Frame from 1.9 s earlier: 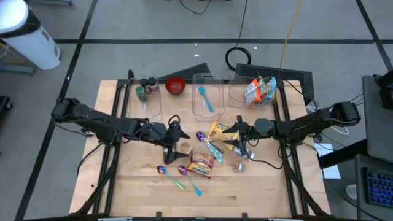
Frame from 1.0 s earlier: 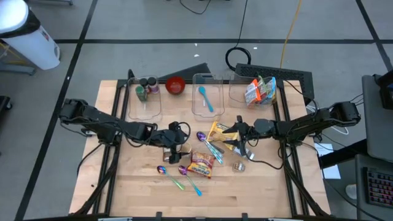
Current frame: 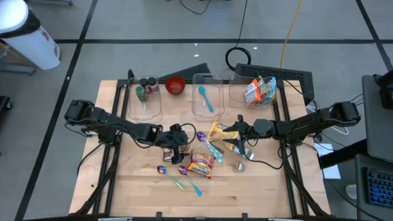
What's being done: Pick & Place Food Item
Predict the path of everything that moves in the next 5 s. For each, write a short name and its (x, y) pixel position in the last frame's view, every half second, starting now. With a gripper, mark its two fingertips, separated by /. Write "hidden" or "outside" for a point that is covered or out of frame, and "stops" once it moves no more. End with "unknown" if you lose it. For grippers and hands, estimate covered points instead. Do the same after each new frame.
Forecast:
spice jar with beige lid: (185, 149) (185, 149) (185, 149) (185, 149) (184, 148) (181, 144) (174, 135) (166, 125) (157, 114) (148, 103) (144, 95)
robot's left gripper: (188, 138)/(190, 154) (188, 138)/(190, 154) (187, 137)/(189, 153) (187, 139)/(189, 151) (188, 139)/(189, 151) (186, 135)/(187, 147) (177, 126)/(179, 138) (167, 115)/(170, 127) (144, 93)/(151, 103) (132, 87)/(142, 94) (142, 91)/(151, 96)

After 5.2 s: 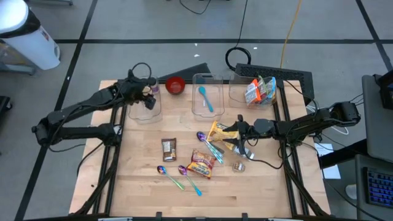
robot's left gripper: (144, 89)/(153, 95) (149, 88)/(157, 94) (147, 85)/(156, 91) (149, 86)/(158, 92) (147, 85)/(157, 91) (148, 84)/(158, 90) (146, 78)/(156, 85) (168, 92)/(173, 101) (177, 101)/(181, 113) (179, 99)/(183, 110) (184, 114)/(183, 128)
robot's right gripper: (222, 139)/(222, 131) (222, 139)/(222, 131) (222, 140)/(222, 131) (222, 140)/(222, 131) (222, 140)/(222, 131) (222, 140)/(222, 131) (222, 140)/(222, 131) (222, 139)/(222, 131) (221, 129)/(223, 120) (221, 124)/(223, 115) (222, 123)/(223, 114)

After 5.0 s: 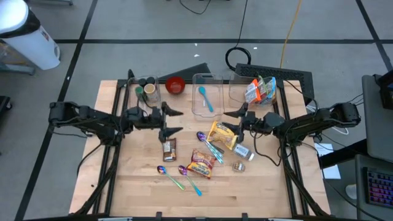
yellow snack bag: (223, 135) (223, 135) (223, 135) (223, 135) (223, 135) (222, 134) (221, 131) (217, 125) (217, 103) (217, 96) (211, 88)
robot's left gripper: (184, 114)/(183, 128) (185, 122)/(183, 137) (183, 112)/(185, 126) stops
robot's right gripper: (222, 123)/(223, 114) (219, 132)/(220, 122) (234, 131)/(232, 124) (241, 137)/(237, 132) (237, 136)/(234, 132) (231, 134)/(229, 132) (225, 130)/(225, 130) (216, 120)/(216, 120) (219, 95)/(219, 95) (216, 91)/(216, 91) (219, 79)/(219, 79)

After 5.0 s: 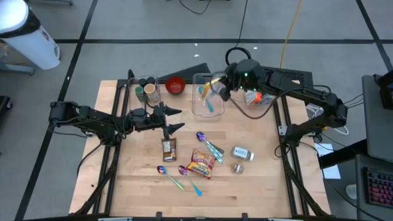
yellow snack bag: (211, 88) (220, 74) (208, 88) (206, 91) (205, 94) (204, 97) (204, 97) (203, 99) (204, 103) (205, 107) (203, 112)
robot's left gripper: (182, 112)/(185, 124) (182, 112)/(185, 124) (187, 104)/(191, 118) (198, 93)/(204, 108) (201, 88)/(207, 100) (202, 89)/(205, 96) (201, 89)/(204, 93) (203, 92)/(203, 92) (203, 99)/(203, 99) (203, 102)/(203, 102) (203, 105)/(203, 105)
robot's right gripper: (219, 79)/(219, 79) (228, 66)/(228, 66) (213, 79)/(213, 79) (208, 88)/(208, 88) (207, 89)/(207, 89) (207, 88)/(207, 88) (208, 89)/(208, 89) (208, 93)/(209, 91) (215, 93)/(217, 85) (212, 100)/(214, 91) (210, 107)/(211, 98)

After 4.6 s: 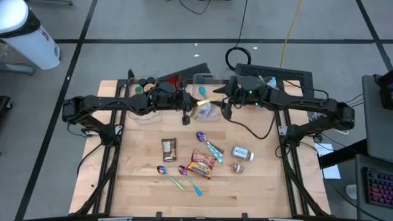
yellow snack bag: (205, 108) (203, 113) (202, 115) (202, 115) (202, 115) (204, 111) (206, 107) (217, 98) (228, 89) (238, 82) (242, 85)
robot's left gripper: (204, 103)/(204, 103) (203, 107)/(203, 107) (204, 109)/(204, 109) (204, 109)/(204, 109) (204, 109)/(204, 109) (204, 104)/(204, 107) (197, 91)/(198, 101) (172, 83)/(177, 92) (170, 96)/(174, 105) (173, 108)/(175, 116) (174, 111)/(176, 120)
robot's right gripper: (211, 101)/(213, 92) (210, 107)/(211, 99) (210, 111)/(210, 102) (210, 112)/(211, 105) (210, 108)/(210, 108) (210, 105)/(210, 105) (210, 102)/(210, 102) (219, 83)/(219, 83) (234, 75)/(234, 75) (242, 81)/(242, 81) (245, 84)/(245, 84)

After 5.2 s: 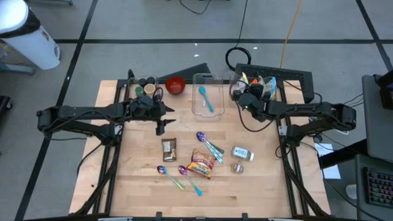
robot's left gripper: (174, 111)/(176, 120) (175, 111)/(176, 120) (176, 112)/(177, 121) (176, 112)/(177, 121) (176, 112)/(177, 121) (176, 112)/(177, 121) (176, 112)/(177, 121) (177, 111)/(178, 120) (174, 107)/(176, 116) (170, 119)/(172, 128) (179, 125)/(180, 133)
robot's right gripper: (246, 85)/(246, 85) (249, 89)/(249, 89) (246, 89)/(246, 89) (246, 89)/(246, 89) (247, 89)/(247, 89) (246, 88)/(248, 89) (246, 87)/(249, 87) (243, 82)/(246, 82) (219, 102)/(221, 99) (208, 120)/(209, 115) (214, 136)/(213, 129)

